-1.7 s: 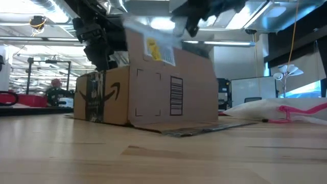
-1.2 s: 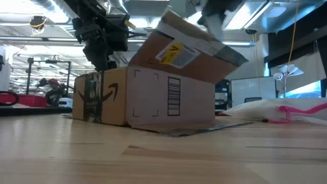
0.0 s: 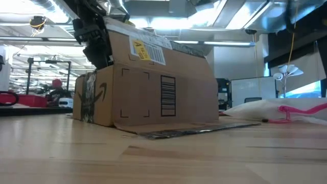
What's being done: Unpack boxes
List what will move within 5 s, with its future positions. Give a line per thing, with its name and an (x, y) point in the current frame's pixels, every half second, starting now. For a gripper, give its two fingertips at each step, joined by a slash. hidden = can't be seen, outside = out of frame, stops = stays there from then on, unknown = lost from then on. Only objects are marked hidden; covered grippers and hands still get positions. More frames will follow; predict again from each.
brown cardboard box: (146, 86) (146, 86) (146, 86) (144, 85) (147, 82) (146, 78) (138, 73) (132, 72) (134, 73) (142, 69) (153, 61)
left gripper: (106, 82)/(112, 81) (106, 82)/(112, 81) (106, 82)/(112, 81) (102, 79)/(108, 78) (102, 73)/(108, 72) (104, 63)/(110, 62) (107, 50)/(113, 49) (110, 45)/(116, 44) (112, 45)/(119, 44) (114, 39)/(120, 38) (120, 24)/(126, 22)
right gripper: outside outside (225, 25)/(229, 31) (199, 41)/(204, 47) (197, 41)/(204, 47) (200, 40)/(209, 42) (197, 40)/(205, 36) (190, 36)/(198, 34) (193, 37)/(200, 33) (194, 43)/(199, 38) (194, 36)/(197, 29)

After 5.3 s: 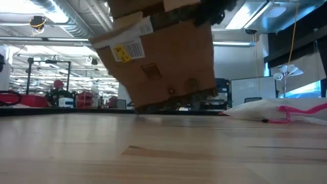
brown cardboard box: (159, 55) (153, 54) (147, 53) (175, 52) (191, 55) (198, 49) (196, 36) (191, 23) (185, 12) (181, 15) (184, 29)
left gripper: (125, 12)/(131, 10) outside outside outside (143, 6)/(145, 2) outside outside outside outside outside outside
right gripper: (196, 26)/(195, 18) outside outside outside (161, 21)/(168, 30) (154, 22)/(170, 18) outside outside outside outside outside

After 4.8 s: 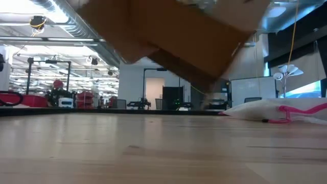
brown cardboard box: (181, 25) (188, 37) (188, 45) (187, 49) (169, 45) (170, 47) (188, 47) (191, 46) (188, 50) (194, 53) (204, 51)
right gripper: outside outside outside outside outside outside outside (219, 6)/(223, 4) (218, 14)/(222, 11) (215, 19)/(219, 16) outside

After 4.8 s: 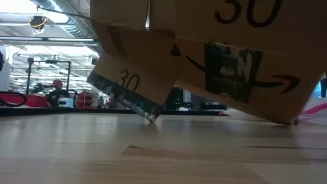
brown cardboard box: (207, 49) (199, 54) (191, 60) (169, 87) (155, 101) (153, 97) (153, 93) (149, 109) (145, 124) (138, 131) (125, 125)
left gripper: outside outside outside (32, 9)/(55, 7) (38, 15)/(67, 10) (42, 36)/(71, 38) (46, 62)/(67, 75) (66, 82)/(81, 90) (87, 102)/(94, 104) (100, 114)/(103, 113) outside
right gripper: outside outside outside (155, 27)/(150, 15) (139, 53)/(134, 42) (147, 75)/(147, 70) (172, 83)/(177, 86) (170, 95)/(172, 95) (167, 107)/(167, 104) (166, 114)/(164, 110) outside

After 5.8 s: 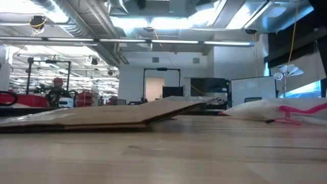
left gripper: outside outside outside (81, 22)/(80, 9) (85, 31)/(84, 19) (87, 41)/(87, 30) (86, 49)/(87, 40) (84, 52)/(87, 45) (84, 53)/(87, 46) (83, 55)/(86, 48) (78, 66)/(82, 60)
right gripper: outside outside outside (235, 26)/(237, 16) (237, 37)/(239, 28) (240, 54)/(240, 47) (246, 76)/(245, 71) (249, 86)/(247, 82) (249, 87)/(247, 83) stops

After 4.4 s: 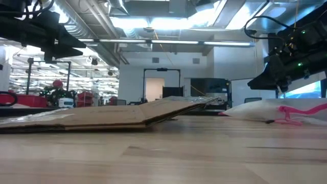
left gripper: (83, 53)/(87, 46) (80, 63)/(84, 56) (71, 79)/(76, 73) (66, 85)/(70, 80) (69, 81)/(74, 76) (76, 66)/(76, 60) (82, 52)/(79, 45) (89, 47)/(84, 40) (94, 58)/(88, 54) stops
right gripper: (250, 88)/(247, 83) (250, 88)/(247, 83) (250, 88)/(247, 83) (250, 88)/(247, 83) (250, 88)/(247, 83) (256, 84)/(254, 75) (262, 79)/(261, 67) (266, 77)/(265, 64) (263, 88)/(262, 75) (260, 87)/(260, 74) (261, 70)/(262, 56)

